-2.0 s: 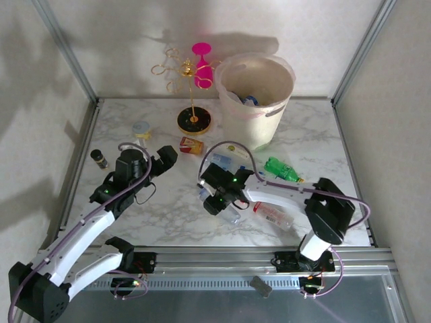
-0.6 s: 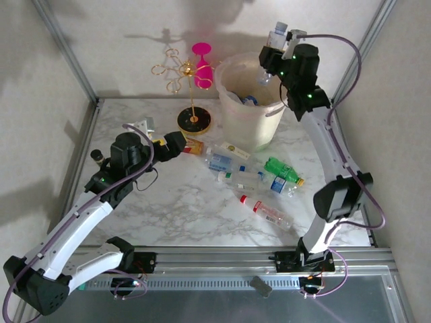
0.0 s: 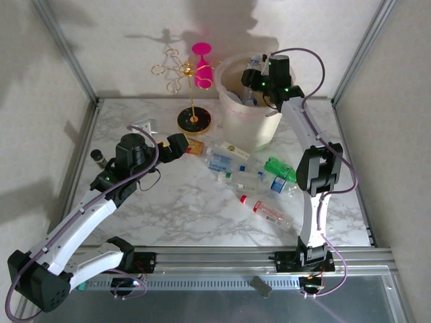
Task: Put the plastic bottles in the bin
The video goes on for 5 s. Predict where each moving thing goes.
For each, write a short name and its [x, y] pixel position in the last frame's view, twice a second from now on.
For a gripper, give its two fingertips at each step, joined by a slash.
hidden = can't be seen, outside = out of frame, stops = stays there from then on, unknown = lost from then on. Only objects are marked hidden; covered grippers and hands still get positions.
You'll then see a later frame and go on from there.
clear bottle with pale blue cap: [251, 82] [246, 96] stops
bottle with red cap and label: [268, 213] [268, 213] [268, 213] [268, 213] [268, 213] [270, 216] [263, 221] [252, 220] [236, 187] [260, 124] [273, 74]
robot's left gripper: [166, 143]/[185, 137] [166, 144]/[185, 138] [163, 143]/[181, 136] [171, 161]/[190, 155] [169, 163]/[188, 156] [167, 164]/[186, 156] [167, 164]/[186, 156] [165, 164]/[184, 156] [164, 146]/[183, 139] [187, 142]/[207, 138] [180, 147]/[201, 143]
robot's right gripper: [245, 76]/[255, 80] [242, 76]/[257, 80] [257, 61]/[272, 64] [236, 150]/[254, 148] [239, 196]/[259, 189] [243, 210]/[264, 202] [242, 212]/[254, 206] [236, 207]/[242, 203] [221, 167]/[228, 164] [277, 75]/[286, 75] [288, 29]/[296, 31]

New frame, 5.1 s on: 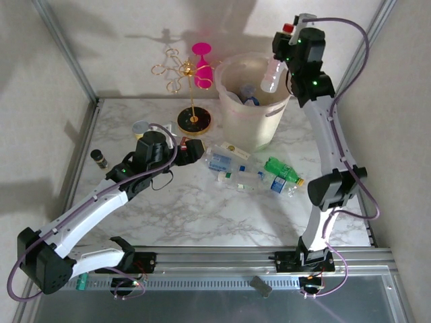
bottle with red cap and label: [277, 61] [266, 80] [262, 94] [261, 100] stops
clear bottle with white cap and green band: [242, 180] [242, 180] [242, 180] [242, 180] [242, 180] [242, 180] [242, 180] [240, 184] [238, 188] [236, 189] [238, 159]
robot's left gripper: [180, 147]/[200, 144] [178, 147]/[199, 143] [177, 146]/[197, 142] [173, 149]/[192, 143] [169, 174]/[185, 163] [170, 179]/[185, 167] [170, 176]/[185, 165] [172, 177]/[187, 166] [172, 177]/[187, 166] [172, 177]/[187, 166] [179, 152]/[197, 147]
robot's right gripper: [280, 35]/[287, 37] [264, 64]/[272, 66] [256, 71]/[270, 73] [261, 68]/[278, 69] [232, 158]/[246, 153] [221, 175]/[238, 165] [223, 178]/[240, 167] [227, 185]/[242, 175] [229, 189]/[241, 181] [228, 190]/[239, 183] [221, 168]/[233, 161]

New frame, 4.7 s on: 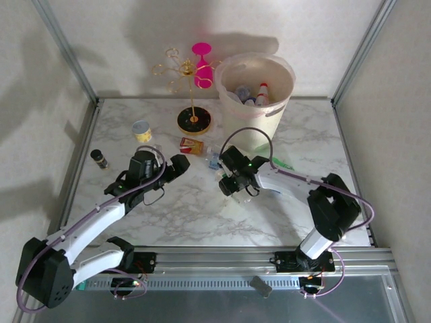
clear bottle with pale blue cap: [242, 94] [242, 94] [242, 94] [242, 94] [242, 94] [241, 91] [238, 88] stops
clear bottle with white cap and green band: [235, 188] [240, 140] [277, 58] [272, 71] [268, 85] [268, 92] stops
robot's left gripper: [171, 172]/[187, 161] [178, 141]/[196, 137] [168, 144]/[190, 141] [169, 147]/[191, 144] [169, 147]/[191, 144] [168, 147]/[190, 144] [170, 148]/[191, 144] [178, 171]/[196, 162] [158, 184]/[170, 168] [154, 173]/[168, 160] [155, 175]/[170, 162]
robot's right gripper: [226, 188]/[237, 181] [222, 145]/[234, 140] [272, 56]/[285, 59] [262, 58]/[274, 61] [264, 74]/[278, 74] [258, 82]/[277, 81] [265, 66]/[286, 66] [263, 112]/[281, 111] [221, 162]/[236, 154] [212, 165]/[226, 156] [211, 164]/[224, 156]

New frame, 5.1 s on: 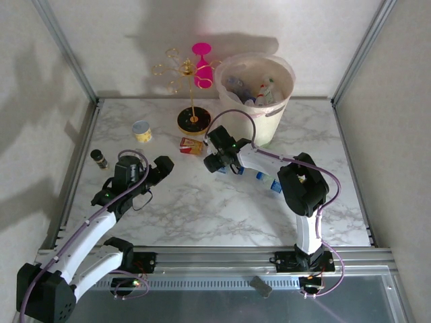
wide bottle with light blue label: [224, 162] [220, 167] [217, 168] [227, 146] [245, 107] [264, 69] [265, 67] [259, 80] [252, 93] [251, 98] [251, 100]
robot's left gripper: [155, 175]/[170, 162] [155, 175]/[170, 162] [155, 174]/[171, 162] [167, 164]/[183, 156] [189, 121]/[211, 119] [199, 99]/[218, 92] [199, 97]/[217, 89] [197, 98]/[216, 90] [191, 98]/[211, 89] [165, 116]/[178, 97] [175, 153]/[184, 132]
robot's right gripper: [211, 164]/[223, 156] [211, 172]/[223, 163] [212, 171]/[221, 165] [213, 169]/[222, 162] [232, 137]/[243, 132] [266, 70]/[276, 71] [256, 66]/[265, 69] [246, 85]/[258, 88] [244, 83]/[260, 86] [263, 72]/[281, 74] [272, 118]/[288, 120]

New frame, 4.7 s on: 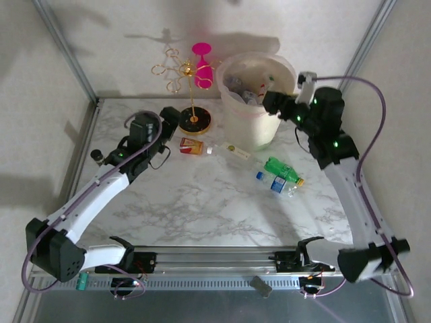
bottle with red and gold label: [195, 147] [195, 147] [195, 147] [193, 145] [192, 143] [199, 144] [205, 148] [205, 150] [205, 150] [227, 118] [251, 81]
robot's left gripper: [165, 134]/[176, 113] [180, 151]/[188, 132] [184, 153]/[191, 135] [183, 152]/[188, 140] [176, 146]/[182, 134] [190, 136]/[201, 130] [197, 138]/[206, 134] [199, 140]/[207, 136] [198, 139]/[206, 135] [187, 135]/[203, 131] [162, 136]/[184, 133]
robot's right gripper: [266, 93]/[283, 95] [274, 126]/[290, 127] [277, 133]/[293, 133] [277, 136]/[294, 136] [274, 140]/[290, 140] [238, 155]/[251, 150] [207, 156]/[222, 148] [201, 151]/[212, 146] [199, 151]/[208, 147] [205, 147]/[213, 143] [252, 72]/[263, 72]

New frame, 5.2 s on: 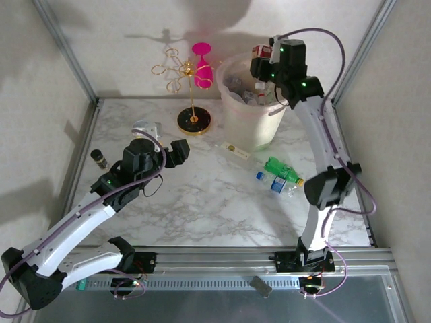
bottle with red and gold label: [261, 67] [255, 78] [256, 84] stops
clear bottle with cream label: [238, 152] [238, 152] [238, 152] [238, 152] [238, 152] [238, 152] [237, 153] [231, 155] [224, 160] [220, 166] [218, 164]
robot's left gripper: [162, 143]/[184, 141] [163, 142]/[185, 139] [163, 142]/[185, 139] [178, 148]/[197, 146] [175, 176]/[191, 169] [169, 179]/[184, 170] [168, 175]/[184, 167] [169, 175]/[184, 167] [166, 173]/[182, 164] [164, 171]/[179, 163] [162, 162]/[178, 154]
robot's right gripper: [255, 64]/[266, 65] [249, 78]/[260, 78] [248, 76]/[265, 76] [268, 90]/[286, 90] [258, 152]/[273, 151] [233, 159]/[250, 150] [227, 157]/[241, 145] [224, 159]/[234, 150] [216, 164]/[228, 154] [215, 170]/[227, 161] [213, 168]/[221, 160]

